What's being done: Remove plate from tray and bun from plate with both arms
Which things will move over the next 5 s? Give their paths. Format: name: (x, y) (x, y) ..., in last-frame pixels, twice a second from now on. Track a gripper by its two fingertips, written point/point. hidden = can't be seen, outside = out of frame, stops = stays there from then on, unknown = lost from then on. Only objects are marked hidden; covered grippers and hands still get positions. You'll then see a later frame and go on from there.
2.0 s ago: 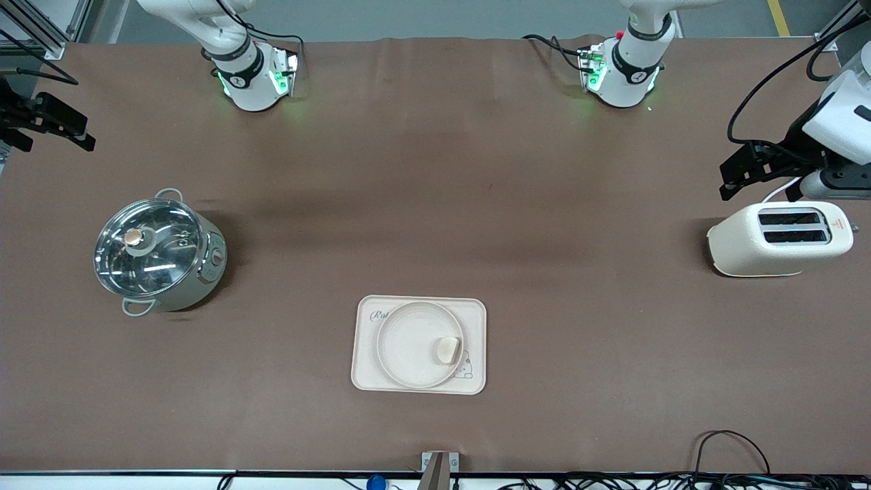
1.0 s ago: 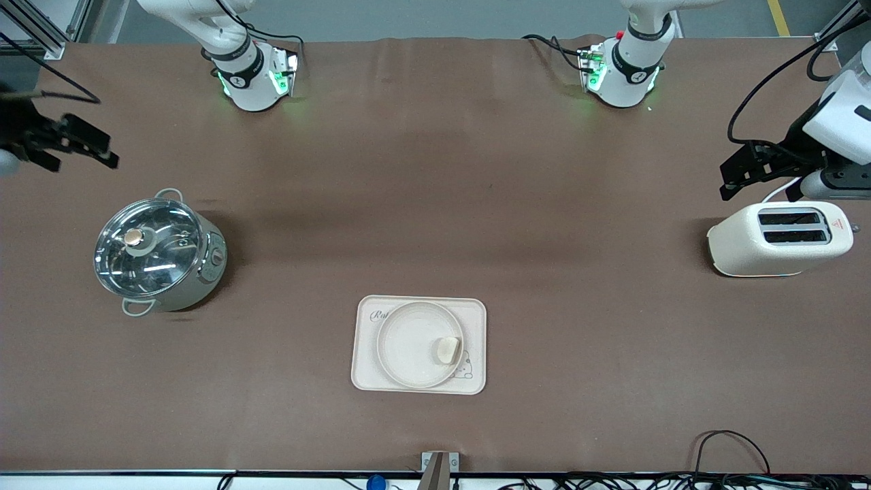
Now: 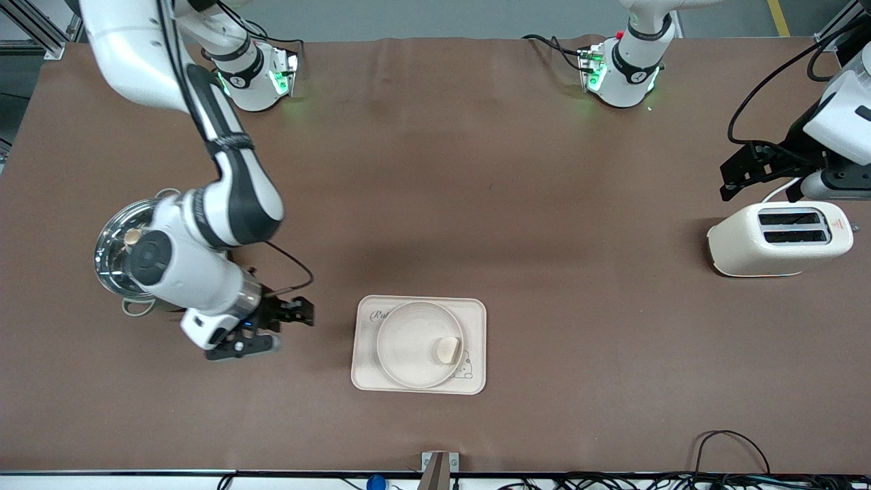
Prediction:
round cream plate: (421, 344) (421, 344) (421, 344) (421, 344) (420, 344) (419, 342) (423, 321) (434, 268) (433, 249) stops
small white bun: (448, 350) (448, 350) (448, 350) (448, 350) (448, 348) (447, 342) (450, 319) (460, 263) (457, 244) stops
robot's left gripper: (726, 197)/(786, 198) (726, 197)/(787, 198) (726, 197)/(787, 198) (726, 197)/(787, 198) (726, 197)/(787, 198) (726, 197)/(787, 198) (726, 197)/(787, 198) (726, 197)/(787, 198) (699, 188)/(757, 186) (543, 202)/(593, 197) (460, 243)/(500, 239)
robot's right gripper: (277, 328)/(309, 322) (340, 343)/(366, 339) (367, 348)/(388, 346) (372, 347)/(386, 346) (378, 346)/(384, 345) (378, 348)/(379, 348) (379, 333)/(380, 332) (395, 279)/(397, 279) (394, 260)/(395, 259) (389, 256)/(405, 249) (354, 265)/(388, 255)

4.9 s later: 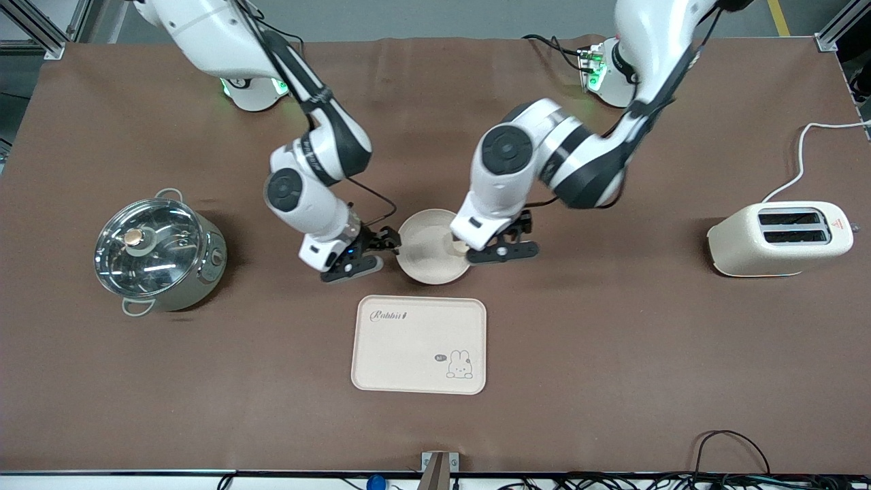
small white bun: (459, 241) hidden hidden hidden hidden hidden (631, 291) (621, 295) stops
robot's left gripper: (467, 241)/(508, 236) (440, 252)/(476, 247) (439, 254)/(472, 250) (448, 253)/(459, 251) (465, 253)/(468, 252) (543, 278)/(548, 278) (623, 306)/(627, 307) (606, 305)/(630, 311) (625, 303)/(665, 312) (673, 284)/(726, 293) (721, 249)/(780, 257)
robot's right gripper: (365, 262)/(395, 252) (268, 276)/(308, 268) (171, 270)/(217, 266) (89, 212)/(141, 212) (39, 191)/(95, 191) (32, 188)/(89, 188) (19, 174)/(76, 174) (28, 173)/(83, 173) stops

